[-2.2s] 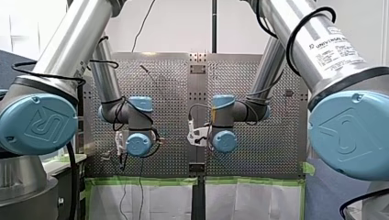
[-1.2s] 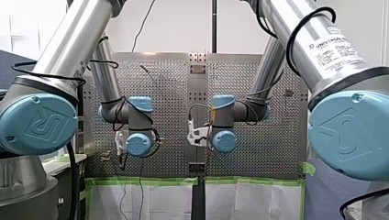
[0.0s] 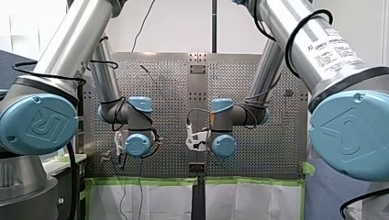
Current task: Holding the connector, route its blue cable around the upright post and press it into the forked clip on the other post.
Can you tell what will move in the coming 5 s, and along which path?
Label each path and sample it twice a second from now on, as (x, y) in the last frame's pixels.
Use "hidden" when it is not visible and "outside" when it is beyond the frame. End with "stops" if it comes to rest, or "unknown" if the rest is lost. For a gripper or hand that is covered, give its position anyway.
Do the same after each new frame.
blue cable with connector: (142, 174) (142, 174) (141, 171) (141, 165) (141, 159) (139, 152) (134, 145) (128, 136) (120, 127) (119, 123) (122, 125)
robot's left gripper: (152, 134) (152, 135) (154, 129) (154, 120) (150, 117) (145, 104) (137, 93) (130, 74) (127, 61) (130, 55) (129, 56)
robot's right gripper: (207, 134) (207, 135) (202, 146) (198, 128) (200, 103) (196, 90) (187, 79) (185, 74) (183, 65) (183, 62) (182, 61)

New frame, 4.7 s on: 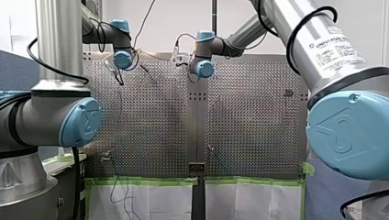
blue cable with connector: (120, 123) (124, 127) (127, 131) (130, 135) (132, 139) (135, 144) (140, 150) (145, 155) (150, 158) (152, 152) (156, 146)
robot's left gripper: (129, 52) (129, 62) (130, 71) (129, 72) (133, 79) stops
robot's right gripper: (183, 61) (182, 66) (182, 71) (186, 72) (189, 78) (189, 88) (190, 108) (195, 117) (199, 139) (205, 168) (223, 192)

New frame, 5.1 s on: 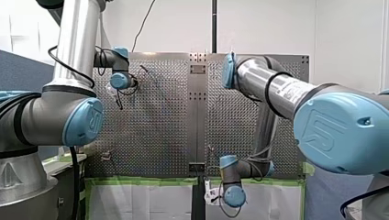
blue cable with connector: (157, 145) (159, 141) (159, 139) (160, 138) (161, 135) (162, 132) stops
robot's left gripper: (133, 82) (133, 82) (132, 82) (132, 83) (131, 83) (131, 83) (129, 86) (128, 93) (123, 78) (122, 54) (131, 34)
robot's right gripper: (226, 194) (236, 192) (235, 192) (237, 184) (242, 173) (246, 155) (242, 151) stops

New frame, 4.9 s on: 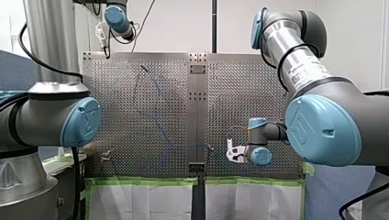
robot's left gripper: (128, 35) (137, 42) (138, 58) (137, 57) (137, 57) (134, 57) (134, 57) (138, 57) (148, 55) (156, 66) (155, 69)

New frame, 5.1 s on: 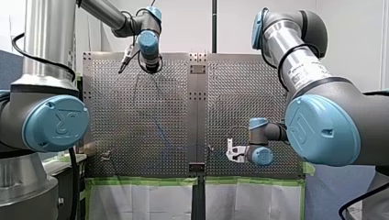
blue cable with connector: (161, 131) (161, 131) (161, 131) (161, 131) (161, 131) (161, 131) (161, 131) (162, 132) (162, 133) (162, 136) (162, 139)
robot's left gripper: (153, 69) (157, 77) (151, 78) (151, 77) (145, 79) (149, 84) (154, 96) (157, 106) (155, 117) (157, 132) (164, 138)

